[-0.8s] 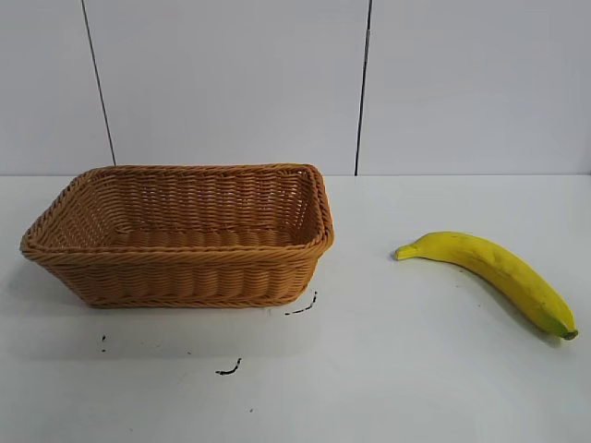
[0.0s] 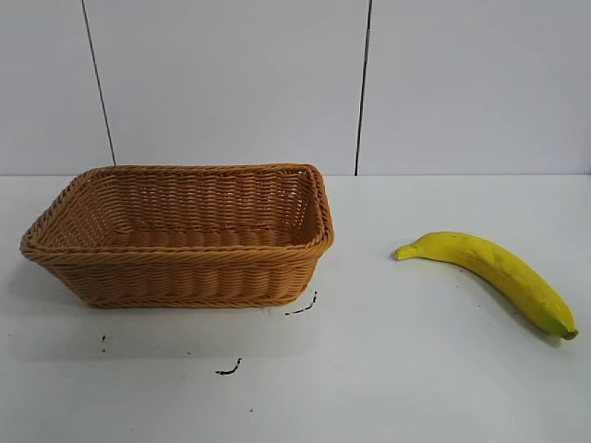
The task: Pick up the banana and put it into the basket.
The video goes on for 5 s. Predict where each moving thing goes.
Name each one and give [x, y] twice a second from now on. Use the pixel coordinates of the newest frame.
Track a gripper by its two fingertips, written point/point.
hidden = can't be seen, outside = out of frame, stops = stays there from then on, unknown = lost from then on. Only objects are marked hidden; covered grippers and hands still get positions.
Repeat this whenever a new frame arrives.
yellow banana: [499, 271] [499, 271] [499, 271] [499, 271] [499, 271] [498, 272] [498, 254] [507, 162] [437, 100] [281, 106] [174, 149]
black robot gripper: outside outside outside [504, 205]/[574, 181] [455, 266]/[519, 243] [457, 289]/[515, 267] [483, 266]/[513, 247] [493, 175]/[526, 156] [425, 114]/[459, 95] [277, 122]/[304, 101] [171, 167]/[193, 146]

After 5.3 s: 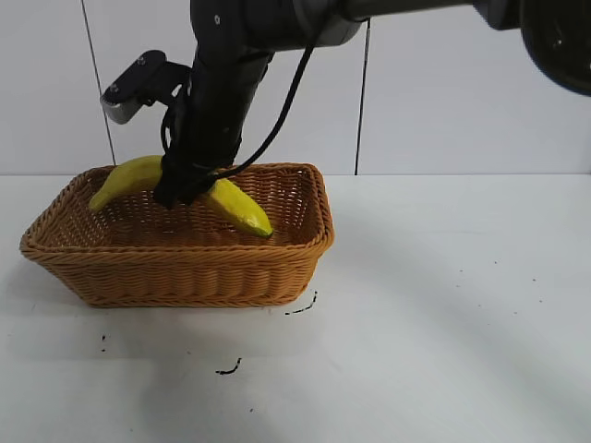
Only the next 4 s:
yellow banana: [183, 189] [190, 212] [201, 232] stops
black robot gripper: [169, 207]/[195, 187] [169, 200]/[212, 176] [236, 150]/[312, 127] [394, 116]/[473, 111] [461, 114]/[542, 121] [464, 118]/[547, 126] outside outside outside

